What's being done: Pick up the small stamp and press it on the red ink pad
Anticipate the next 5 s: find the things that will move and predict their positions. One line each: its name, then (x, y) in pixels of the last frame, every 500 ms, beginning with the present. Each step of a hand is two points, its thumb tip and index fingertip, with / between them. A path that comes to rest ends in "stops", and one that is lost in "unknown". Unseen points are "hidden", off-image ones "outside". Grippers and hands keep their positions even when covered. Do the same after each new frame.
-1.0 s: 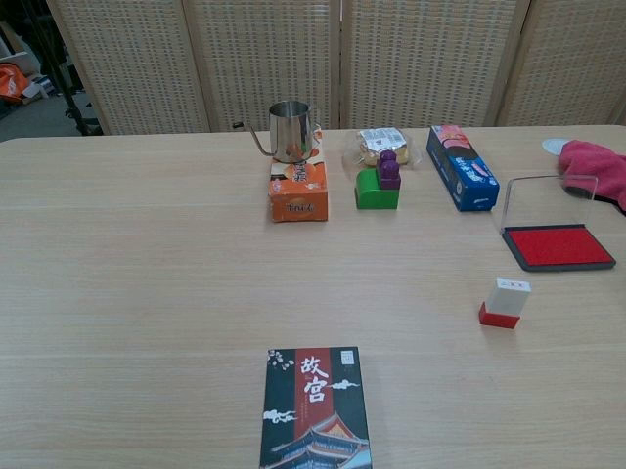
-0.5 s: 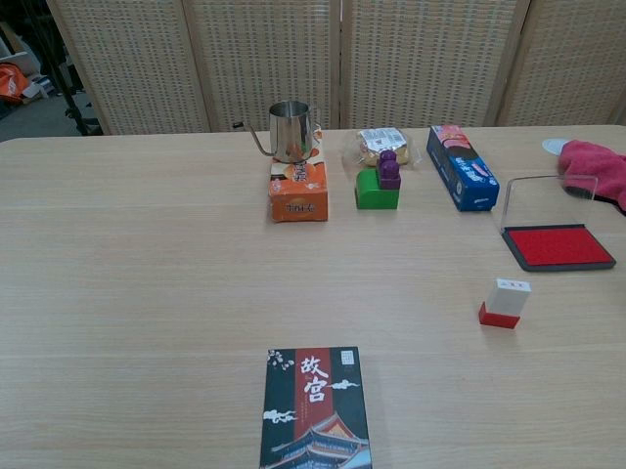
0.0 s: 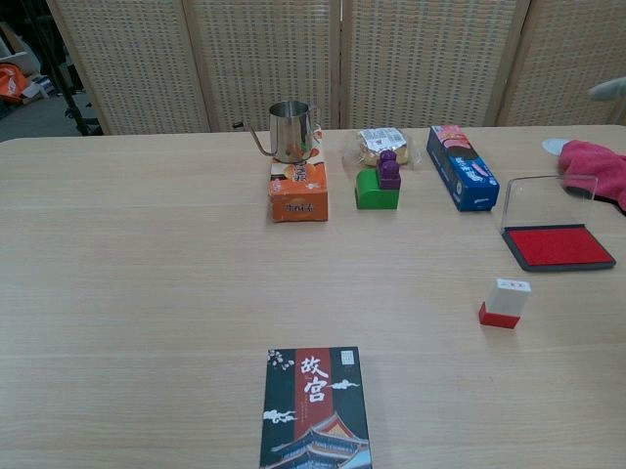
small white and red stamp: (505, 303) (505, 303) (505, 303) (505, 303) (505, 303) (504, 303) (501, 303) (516, 240) (547, 225) (560, 228) (562, 217)
grey and black robot hand: (624, 166)/(591, 94) (550, 313)/(508, 242) (524, 299)/(504, 258) (512, 298)/(495, 267) (508, 300)/(494, 272) (510, 299)/(499, 277) (510, 298)/(505, 282) (527, 235)/(520, 220) (551, 217)/(547, 205) (564, 220)/(560, 208) (567, 208)/(563, 197)

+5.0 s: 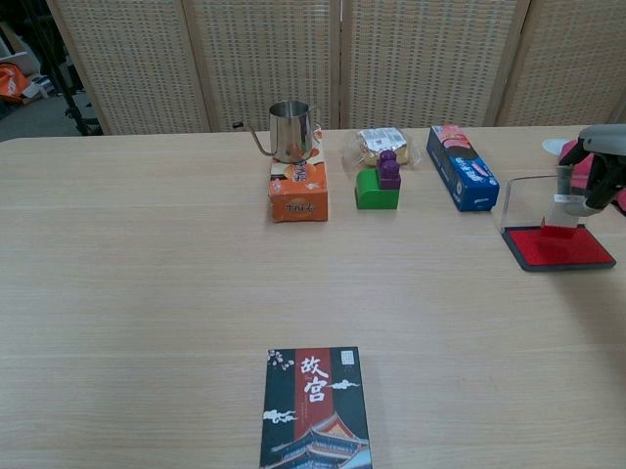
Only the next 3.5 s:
small white and red stamp: (562, 217) (563, 227) (565, 229) (567, 224) (570, 218) (566, 250) (555, 272) (560, 281)
grey and black robot hand: (567, 208)/(563, 197) (568, 219)/(564, 207) (570, 223)/(566, 211) (573, 218)/(569, 206) (579, 212)/(573, 198) (574, 245)/(567, 230) (561, 267)/(555, 251) (569, 288)/(558, 261)

